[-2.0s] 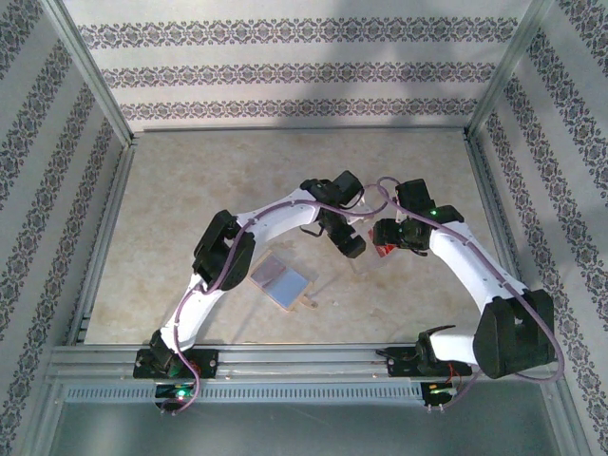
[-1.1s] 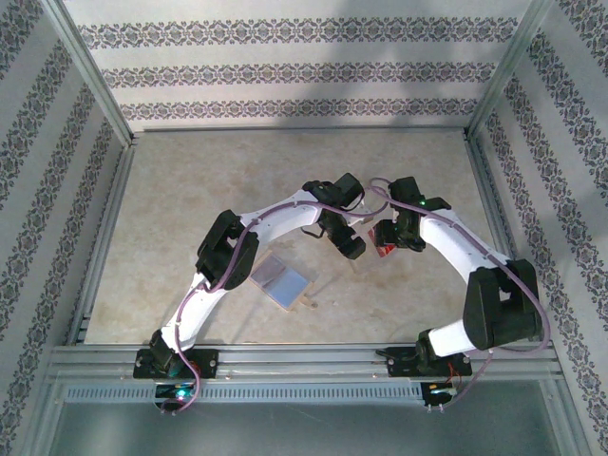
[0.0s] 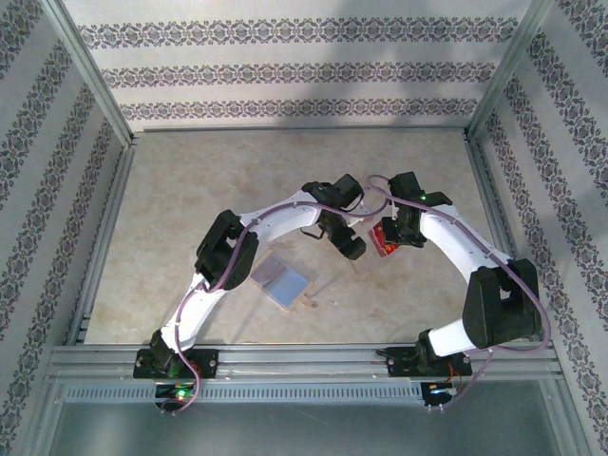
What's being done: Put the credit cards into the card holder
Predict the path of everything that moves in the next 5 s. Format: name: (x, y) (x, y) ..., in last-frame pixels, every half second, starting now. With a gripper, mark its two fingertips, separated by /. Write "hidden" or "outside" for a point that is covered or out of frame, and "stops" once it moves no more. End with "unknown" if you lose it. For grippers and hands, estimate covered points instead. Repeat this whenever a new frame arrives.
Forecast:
red credit card: (382, 239) (382, 239) (384, 237) (374, 241) (368, 246) (362, 250) (341, 256) (322, 264) (312, 267) (304, 268) (305, 270)
beige card holder: (281, 281) (281, 281) (281, 281) (281, 281) (281, 281) (295, 273) (300, 269) stops
robot's left gripper: (338, 236)/(355, 255) (338, 236)/(356, 255) (334, 229)/(354, 251) (292, 247)/(301, 279) (286, 249)/(287, 282) (298, 239)/(304, 270) (294, 222)/(308, 252) (259, 224)/(276, 247) (276, 246)/(279, 250) (280, 255)/(280, 255) (280, 255)/(280, 255)
robot's right gripper: (391, 239)/(401, 239) (391, 238)/(391, 238) (387, 231)/(387, 231) (378, 245)/(378, 245) (372, 251)/(372, 251) (366, 254)/(367, 254) (346, 263)/(347, 263) (323, 270)/(323, 270) (314, 270)/(314, 271) (309, 272)/(309, 273) (309, 275)/(310, 275)

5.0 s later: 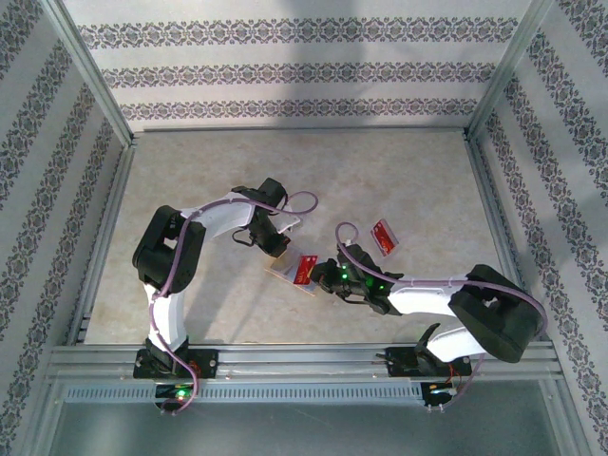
red credit card: (305, 270) (303, 270) (305, 271) (304, 269) (303, 270) (301, 270) (300, 268) (300, 266) (297, 264) (294, 264) (291, 263)
robot's right gripper: (309, 275)/(310, 275) (307, 275)/(307, 275) (311, 277)/(311, 277) (308, 274)/(308, 275) (306, 275)/(306, 275) (305, 276)/(305, 276) (304, 274)/(304, 274) (304, 271)/(304, 271) (302, 270)/(302, 270) (298, 270)/(298, 271) (296, 270)/(296, 270)

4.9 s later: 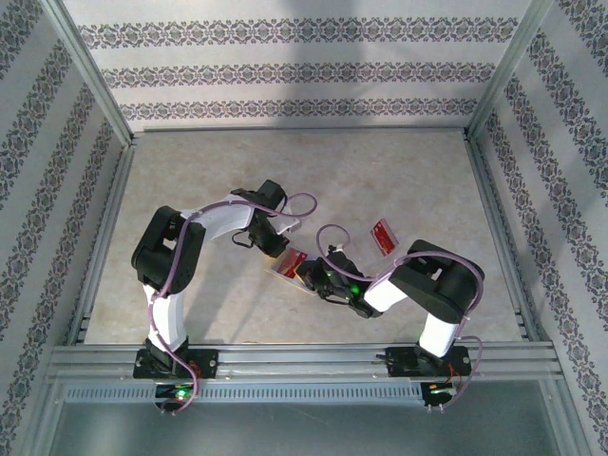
robot's left gripper: (279, 255)/(279, 255) (278, 254)/(278, 254) (279, 250)/(279, 250) (280, 255)/(280, 255) (280, 254)/(280, 254) (275, 253)/(275, 253) (266, 231)/(278, 243) (255, 249)/(275, 263) (261, 259)/(281, 268) (263, 261)/(282, 265) (270, 263)/(286, 265)
robot's right gripper: (296, 270)/(296, 270) (292, 268)/(293, 268) (291, 267)/(292, 269) (292, 266)/(296, 271) (295, 271)/(296, 272) (292, 270)/(293, 270) (295, 269)/(298, 272) (311, 260)/(316, 263) (319, 270)/(325, 274) (321, 276)/(327, 279) (315, 272)/(320, 274)

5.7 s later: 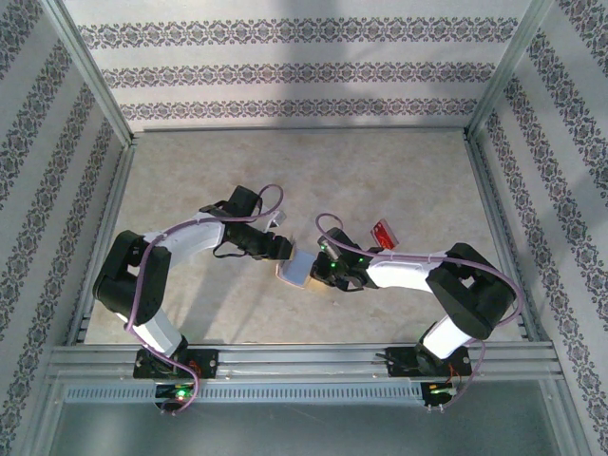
red credit card: (286, 257) (297, 266) (298, 268) hidden hidden hidden hidden hidden hidden hidden hidden
robot's left gripper: (282, 258)/(292, 258) (294, 262)/(302, 261) (302, 267)/(308, 266) (302, 272)/(307, 271) (301, 273)/(304, 272) (301, 273)/(303, 273) (301, 268)/(304, 268) (299, 271)/(301, 271) (300, 272)/(302, 272) (302, 273)/(304, 273) (298, 265)/(300, 265)
robot's right gripper: (314, 274)/(317, 275) (314, 274)/(316, 276) (314, 274)/(317, 276) (318, 274)/(321, 275) (320, 260)/(321, 260) (309, 257)/(309, 257) (309, 259)/(309, 259) (311, 260)/(311, 260) (307, 260)/(307, 260) (308, 267)/(308, 267) (309, 266)/(309, 266)

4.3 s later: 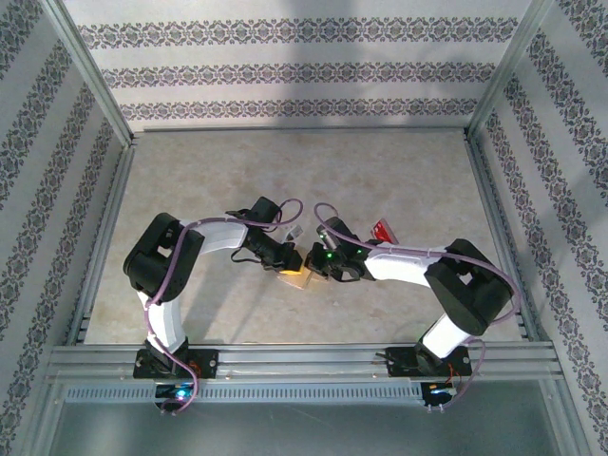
robot's left gripper: (301, 273)/(303, 273) (300, 271)/(303, 271) (295, 268)/(297, 268) (296, 269)/(297, 269) (292, 266)/(295, 266) (285, 266)/(294, 266) (289, 266)/(293, 266) (289, 264)/(291, 264) stops
robot's right gripper: (307, 265)/(308, 265) (308, 267)/(309, 267) (310, 267)/(311, 267) (308, 268)/(308, 268) (308, 271)/(308, 271) (308, 271)/(308, 271) (308, 271)/(308, 271) (323, 270)/(324, 271) (341, 289)/(341, 289) (326, 281)/(326, 281) (307, 272)/(307, 272)

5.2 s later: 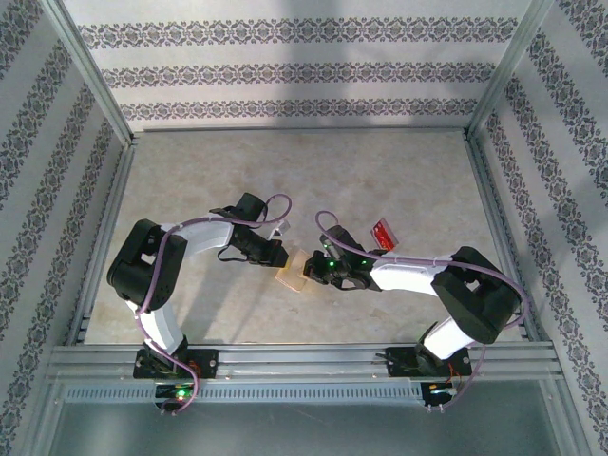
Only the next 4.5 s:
robot's right gripper: (305, 272)/(305, 272) (302, 270)/(302, 270) (302, 269)/(302, 269) (306, 272)/(306, 272) (305, 267)/(305, 267) (316, 278)/(321, 280) (311, 277)/(322, 272) (311, 279)/(320, 273) stops

